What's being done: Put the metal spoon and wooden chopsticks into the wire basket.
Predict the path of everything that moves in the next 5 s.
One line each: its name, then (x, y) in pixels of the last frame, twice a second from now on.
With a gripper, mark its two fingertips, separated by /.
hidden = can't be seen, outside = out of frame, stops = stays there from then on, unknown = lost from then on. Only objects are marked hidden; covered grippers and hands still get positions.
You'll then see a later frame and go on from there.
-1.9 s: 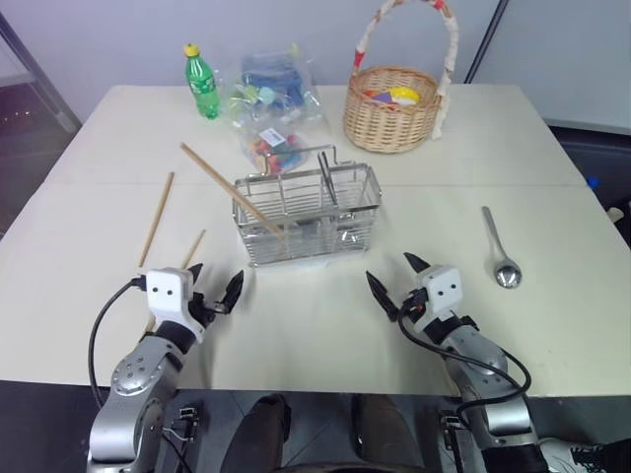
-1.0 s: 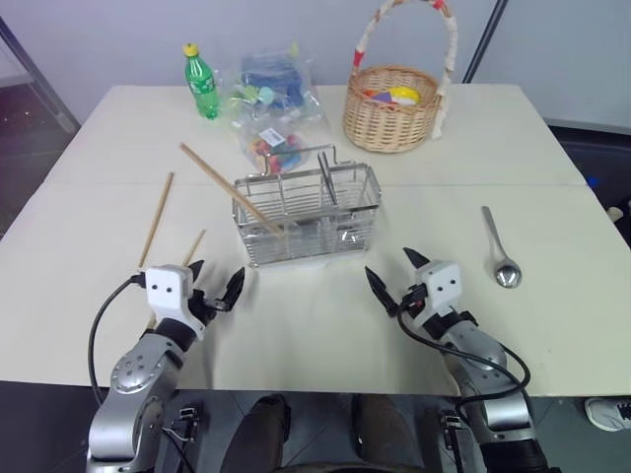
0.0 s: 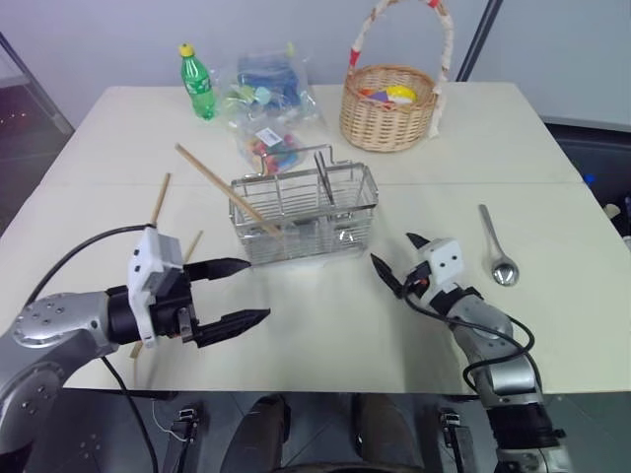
metal spoon: (500, 252) (500, 252) (500, 252) (500, 252) (500, 252) (490, 247) (470, 191) (422, 94) (363, 95) (336, 116) (342, 175)
left gripper: (251, 263)/(271, 310) (266, 275)/(280, 322) (280, 267)/(295, 316) (290, 258)/(306, 307) (290, 254)/(308, 301) (290, 250)/(309, 296) (287, 240)/(306, 286) (278, 242)/(297, 287) (271, 242)/(292, 284) (265, 241)/(289, 280) (262, 238)/(288, 276)
right gripper: (370, 252)/(405, 233) (448, 205)/(492, 194) (468, 222)/(510, 216) (464, 235)/(503, 232) (475, 240)/(497, 238) (477, 240)/(488, 238) (462, 191)/(469, 187) (416, 95)/(425, 91) (358, 100)/(366, 97) (331, 123)/(339, 121) (317, 139)/(346, 130)

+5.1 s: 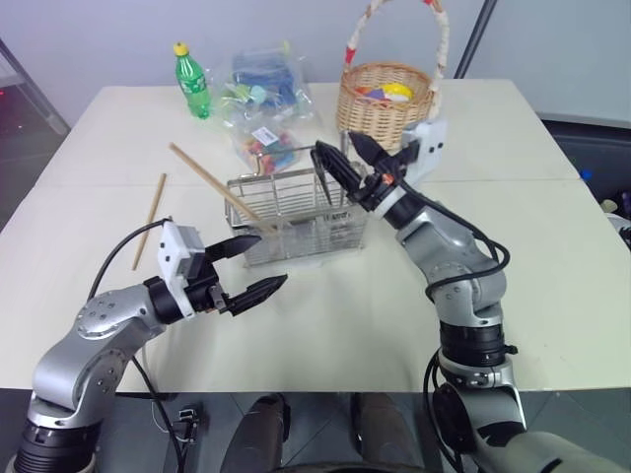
wooden chopstick: (169, 294) (169, 294) (169, 294) (169, 294) (169, 294) (169, 294) (169, 294) (169, 294) (172, 298) (143, 248) (79, 108)
left gripper: (261, 237)/(288, 275) (253, 247)/(280, 284) (238, 270)/(267, 300) (206, 276)/(242, 289) (159, 252)/(203, 260) (134, 263)/(184, 271) (138, 271)/(188, 276) (143, 270)/(191, 275) (177, 277)/(187, 279) (144, 230)/(151, 231) (76, 90)/(83, 90)
right gripper: (315, 141)/(348, 131) (335, 155)/(374, 135) (379, 216)/(410, 183) (377, 286)/(401, 242) (362, 295)/(387, 251) (353, 297)/(377, 250) (354, 291)/(378, 248) (366, 280)/(392, 234) (371, 283)/(397, 237) (374, 280)/(401, 236) (377, 278)/(405, 235)

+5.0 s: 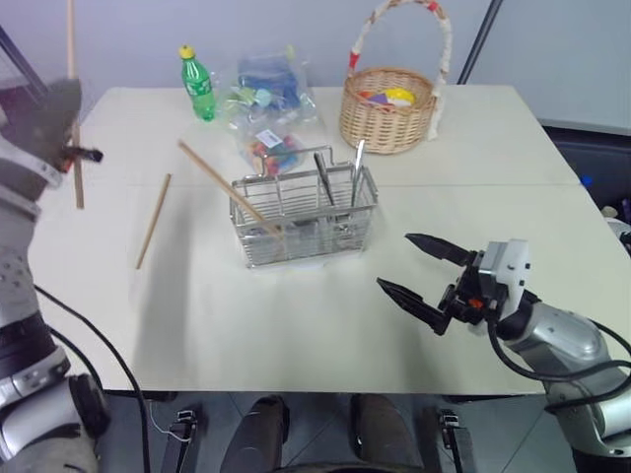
wooden chopstick: (75, 99) (180, 75) (241, 96) (268, 115) (273, 122) (276, 179) (275, 191) stops
left gripper: (71, 80)/(79, 81) (180, 21)/(188, 23) (244, 55)/(249, 57) (268, 102)/(274, 105) (274, 114)/(280, 117) (263, 109)/(296, 120) (233, 64)/(274, 75) (139, 43)/(184, 49) (74, 132)/(120, 133) (101, 203)/(148, 202) (120, 222)/(165, 222)
right gripper: (377, 278)/(405, 235) (375, 276)/(404, 234) (371, 273)/(401, 233) (370, 267)/(401, 229) (368, 264)/(400, 227) (366, 262)/(399, 226) (364, 267)/(395, 228) (370, 279)/(396, 233) (375, 284)/(399, 233) (374, 277)/(399, 226) (374, 274)/(401, 225)

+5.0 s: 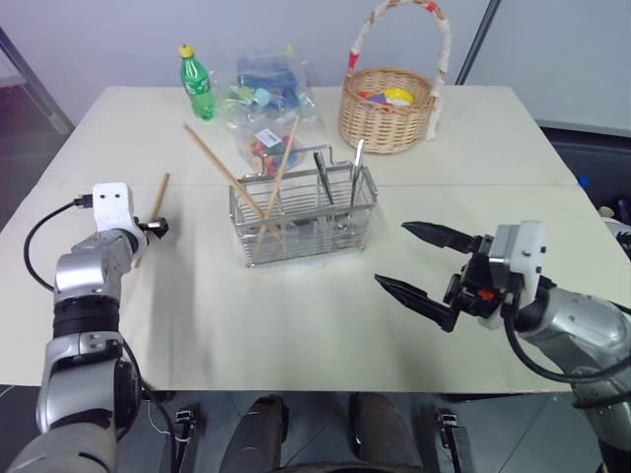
wooden chopstick: (155, 220) (150, 221) (124, 187) (97, 115) (137, 15) (227, 44) (260, 87) (277, 101) (266, 92) (274, 102) (277, 128)
wooden chopstick: (234, 183) (234, 183) (234, 183) (234, 183) (234, 183) (237, 182) (252, 175) (261, 171) stops
left gripper: (120, 222)/(165, 222) (136, 224)/(156, 224) (121, 191)/(127, 191) (93, 117)/(101, 117) (127, 1)/(134, 1) (222, 19)/(229, 20) (251, 98)/(258, 101) (267, 132)/(274, 135) (260, 112)/(267, 114) (266, 133)/(272, 136) (264, 144)/(274, 149)
right gripper: (374, 274)/(401, 225) (375, 272)/(403, 223) (375, 269)/(405, 220) (378, 262)/(410, 217) (388, 254)/(425, 217) (384, 248)/(423, 214) (380, 248)/(417, 214) (376, 248)/(413, 214) (373, 249)/(410, 216) (374, 250)/(411, 215) (368, 268)/(400, 226)

